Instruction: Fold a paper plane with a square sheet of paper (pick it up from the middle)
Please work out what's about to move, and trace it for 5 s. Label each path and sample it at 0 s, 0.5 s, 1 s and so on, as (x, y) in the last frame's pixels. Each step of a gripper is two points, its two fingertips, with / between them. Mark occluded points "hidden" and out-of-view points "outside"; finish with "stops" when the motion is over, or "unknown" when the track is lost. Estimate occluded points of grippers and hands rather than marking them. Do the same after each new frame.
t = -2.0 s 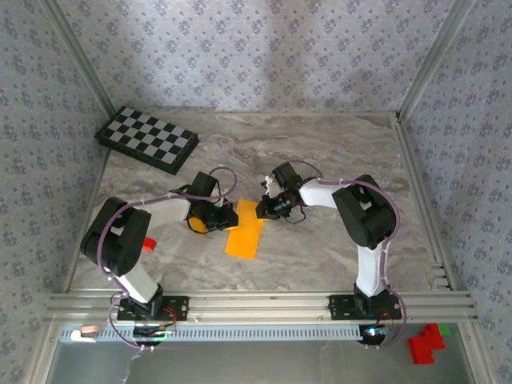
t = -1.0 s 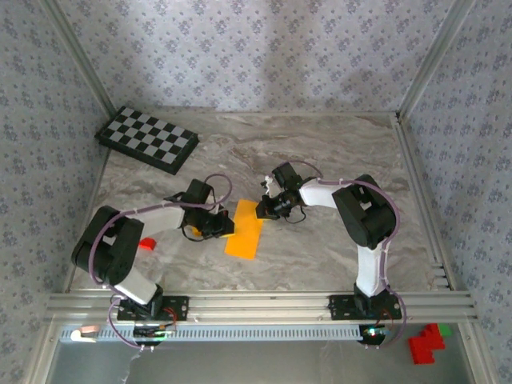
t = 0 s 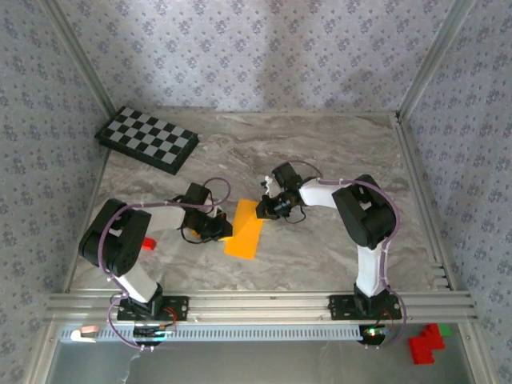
robot's right gripper: (258, 219)/(259, 219) (256, 218)/(260, 218) (260, 214)/(265, 214) (242, 216)/(243, 216) (230, 222)/(232, 222) (236, 217)/(237, 217) (239, 209)/(240, 209) (246, 201)/(247, 201) (234, 208)/(235, 209) (231, 217)/(232, 217) (236, 209)/(237, 209)

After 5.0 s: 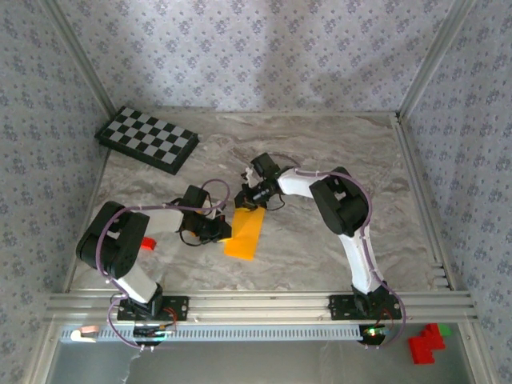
robot's left gripper: (231, 239)/(231, 238) (232, 238)/(232, 238) (232, 239)/(232, 238) (233, 240)/(233, 240) (233, 240)/(233, 240) (232, 239)/(235, 238) (234, 220)/(234, 220) (237, 224)/(237, 224) (235, 229)/(235, 229) (233, 238)/(233, 238) (233, 245)/(234, 245)
robot's right gripper: (236, 208)/(237, 209) (238, 204)/(239, 205) (241, 198)/(242, 198) (253, 189)/(254, 189) (233, 208)/(234, 209) stops

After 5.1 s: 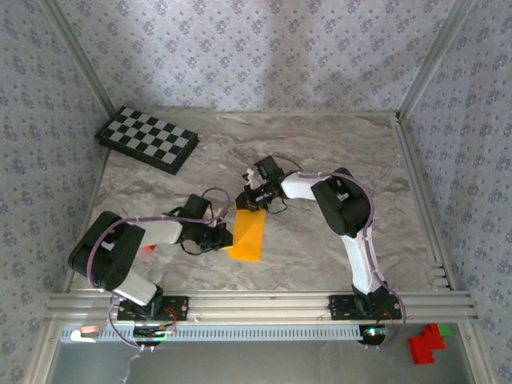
robot's left gripper: (234, 246)/(234, 246) (234, 253)/(234, 253) (228, 266)/(229, 266) (228, 239)/(228, 239) (241, 228)/(241, 228) (245, 229)/(245, 229) stops
robot's right gripper: (237, 210)/(237, 210) (237, 210)/(237, 211) (237, 211)/(237, 211) (238, 209)/(242, 209) (271, 222)/(279, 222) (264, 252)/(274, 252) (263, 257)/(273, 256) (264, 254)/(274, 253) (264, 252)/(273, 252) (259, 247)/(268, 247) (262, 249)/(271, 250)

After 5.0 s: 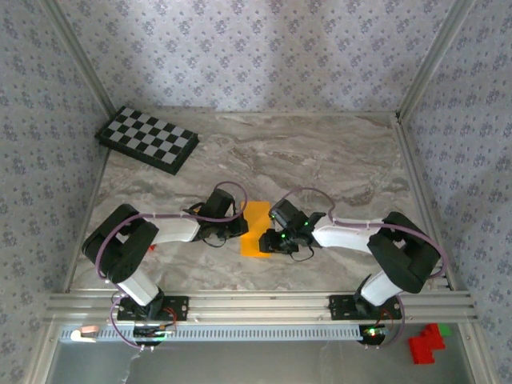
robot's left gripper: (246, 230)/(246, 230) (246, 230)/(246, 230) (246, 230)/(246, 230) (246, 230)/(246, 230) (246, 230)/(246, 230) (246, 230)/(246, 230) (240, 227)/(246, 226) (246, 238)/(253, 242) (250, 244)/(258, 252) (255, 239)/(262, 247) (258, 240)/(259, 241)
robot's right gripper: (262, 249)/(271, 250) (262, 248)/(272, 250) (263, 247)/(272, 251) (264, 249)/(272, 252) (268, 251)/(272, 252) (271, 250)/(271, 250) (267, 244)/(268, 244) (268, 238)/(268, 238) (263, 234)/(264, 234) stops

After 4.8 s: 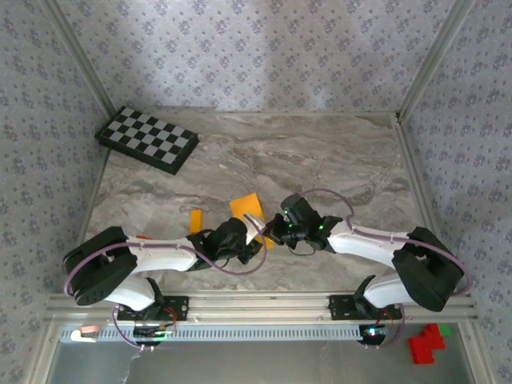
orange folded paper sheet: (251, 223) (257, 227) (262, 230) (268, 234) stops
robot's left gripper: (257, 239)/(260, 242) (259, 241)/(259, 242) (267, 246)/(267, 246) (265, 247)/(265, 247) (262, 244)/(262, 244) (257, 240)/(257, 240) stops
robot's right gripper: (264, 234)/(264, 234) (263, 234)/(265, 235) (286, 213)/(292, 218) (270, 218)/(276, 220) (268, 221)/(274, 222) stops

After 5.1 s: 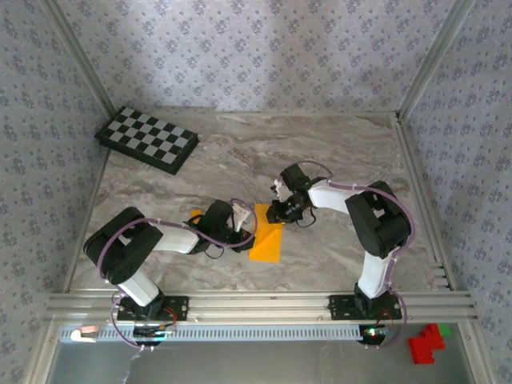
robot's right gripper: (269, 223)/(273, 223) (269, 222)/(274, 223) (268, 222)/(274, 222) (272, 220)/(277, 221) (262, 231)/(265, 232) (266, 236)/(269, 237) (270, 235)/(273, 236) (282, 229)/(285, 230) (279, 229)/(282, 230) (269, 237)/(272, 238) (275, 233)/(279, 234)

